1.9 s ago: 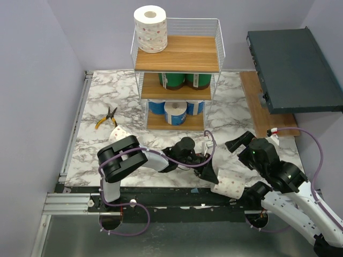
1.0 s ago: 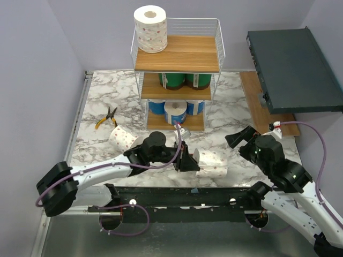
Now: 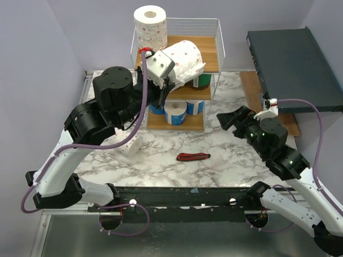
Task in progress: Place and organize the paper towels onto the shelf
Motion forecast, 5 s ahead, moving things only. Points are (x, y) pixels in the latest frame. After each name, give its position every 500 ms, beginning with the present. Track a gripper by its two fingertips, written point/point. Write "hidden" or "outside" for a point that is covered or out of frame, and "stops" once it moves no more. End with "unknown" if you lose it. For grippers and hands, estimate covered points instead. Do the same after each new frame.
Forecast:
white dotted paper towel roll: (182, 63) (177, 45) (175, 43) (178, 45) (175, 50) (173, 54) (174, 54) (175, 54) (174, 52) stops
robot's left gripper: (171, 80)/(173, 82) (172, 62)/(174, 64) (170, 64)/(172, 66) (175, 65)/(177, 67) (172, 72)/(174, 74) (168, 70)/(170, 72) (170, 70)/(172, 71) (170, 70)/(172, 71) (171, 69)/(173, 70) (171, 69)/(173, 71) (170, 66)/(178, 72)
robot's right gripper: (219, 114)/(233, 120) (214, 107)/(229, 111) (209, 86)/(223, 83) (201, 81)/(218, 72) (200, 89)/(221, 72) (174, 100)/(195, 79) (165, 95)/(189, 80) (154, 96)/(175, 83) (154, 91)/(177, 80) (151, 81)/(175, 71) (154, 74)/(179, 66)

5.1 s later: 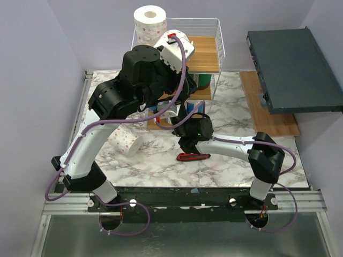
white dotted paper towel roll: (172, 50) (173, 49) (177, 52) (182, 53) (184, 53) stops
robot's left gripper: (170, 66)/(180, 74) (165, 61)/(184, 77) (126, 49)/(156, 64) (119, 64)/(148, 75) (121, 75)/(148, 86) (125, 83)/(151, 91) (130, 81)/(155, 89) (147, 78)/(170, 87) (145, 78)/(168, 86) (144, 66)/(165, 75) (161, 54)/(176, 63)
robot's right gripper: (156, 72)/(181, 64) (158, 68)/(184, 62) (163, 59)/(191, 55) (164, 42)/(194, 37) (166, 36)/(191, 32) (167, 37)/(195, 32) (170, 35)/(198, 33) (172, 43)/(199, 42) (175, 41)/(203, 42) (187, 42)/(214, 45) (193, 47)/(219, 50)

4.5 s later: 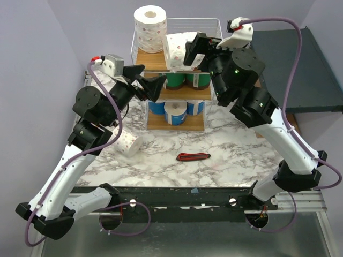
white dotted paper towel roll: (183, 51) (184, 51) (185, 51) (185, 52) (185, 53) (169, 44) (156, 44) (159, 46) (158, 46) (161, 49) hidden
robot's left gripper: (144, 65)/(165, 75) (161, 54)/(176, 63) (166, 50)/(180, 57) (169, 52)/(182, 59) (174, 55)/(180, 59) (165, 51)/(169, 54) (149, 49)/(155, 53) (158, 52)/(164, 56) (160, 51)/(166, 55) (165, 56)/(171, 61) (167, 66)/(173, 71)
robot's right gripper: (187, 42)/(215, 45) (193, 47)/(219, 50) (206, 51)/(231, 56) (205, 56)/(229, 60) (207, 57)/(231, 60) (203, 55)/(227, 58) (194, 56)/(218, 59) (180, 74)/(204, 70) (186, 69)/(211, 65) (195, 70)/(220, 67) (197, 78)/(221, 72)

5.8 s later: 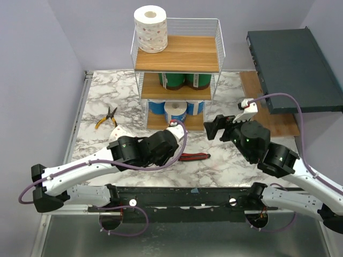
white dotted paper towel roll: hidden hidden hidden (167, 154) (167, 154) (167, 154) (167, 154) (167, 152) (165, 115) (176, 69) (180, 56)
robot's left gripper: (164, 153)/(168, 156) (170, 159)/(174, 162) (168, 155)/(178, 163) (155, 145)/(171, 153) (125, 152)/(142, 150) (119, 156)/(133, 151) (119, 157)/(133, 152) (118, 157)/(132, 152) (120, 153)/(134, 149) (131, 144)/(148, 143) (139, 138)/(157, 140)
robot's right gripper: (206, 121)/(226, 119) (210, 130)/(229, 134) (211, 135)/(229, 139) (193, 138)/(212, 137) (168, 148)/(182, 138) (157, 163)/(167, 149) (158, 164)/(166, 150) (161, 161)/(164, 155) (159, 118)/(164, 113) (175, 67)/(183, 63) (174, 48)/(183, 45)

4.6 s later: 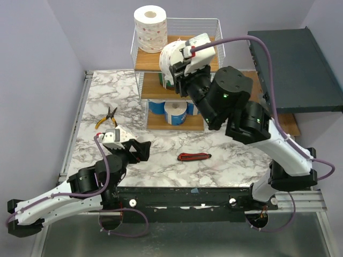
white dotted paper towel roll: (177, 63) (181, 55) (182, 49) (180, 51) (178, 53) (178, 52) (178, 52) (180, 51) (194, 45) (207, 39) (206, 39)
robot's left gripper: (132, 143)/(149, 142) (139, 138)/(157, 140) (142, 134)/(160, 136) (144, 111)/(163, 113) (154, 96)/(175, 100) (151, 91)/(171, 95) (123, 109)/(142, 111) (104, 130)/(123, 128) (101, 134)/(119, 131) (96, 139)/(115, 134) (103, 146)/(122, 140)
robot's right gripper: (173, 65)/(181, 61) (175, 46)/(184, 43) (172, 42)/(183, 39) (166, 42)/(186, 36) (164, 30)/(189, 26) (171, 35)/(196, 30) (173, 60)/(175, 59) (155, 73)/(157, 73) (174, 55)/(177, 55) (188, 47)/(191, 47) (171, 53)/(189, 50)

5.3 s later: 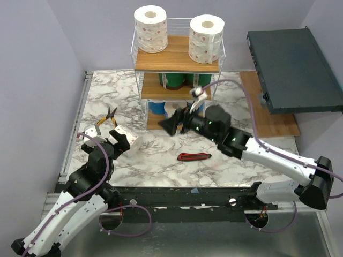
white dotted paper towel roll: (125, 141) (125, 141) (125, 141) (127, 143) (128, 144) (134, 146) (156, 149) hidden hidden (155, 156) hidden
robot's left gripper: (106, 143)/(124, 135) (94, 144)/(110, 134) (91, 147)/(108, 137) (88, 149)/(104, 139) (87, 150)/(104, 140) (87, 150)/(104, 140) (97, 145)/(114, 136) (107, 142)/(124, 135) stops
robot's right gripper: (159, 121)/(172, 115) (148, 148)/(158, 149) (132, 144)/(140, 148) (128, 144)/(135, 149) (127, 143)/(131, 146) (136, 147)/(140, 148) (161, 156)/(166, 152) (167, 170)/(171, 162) (160, 165)/(170, 152) (151, 161)/(160, 150) (146, 161)/(153, 151)

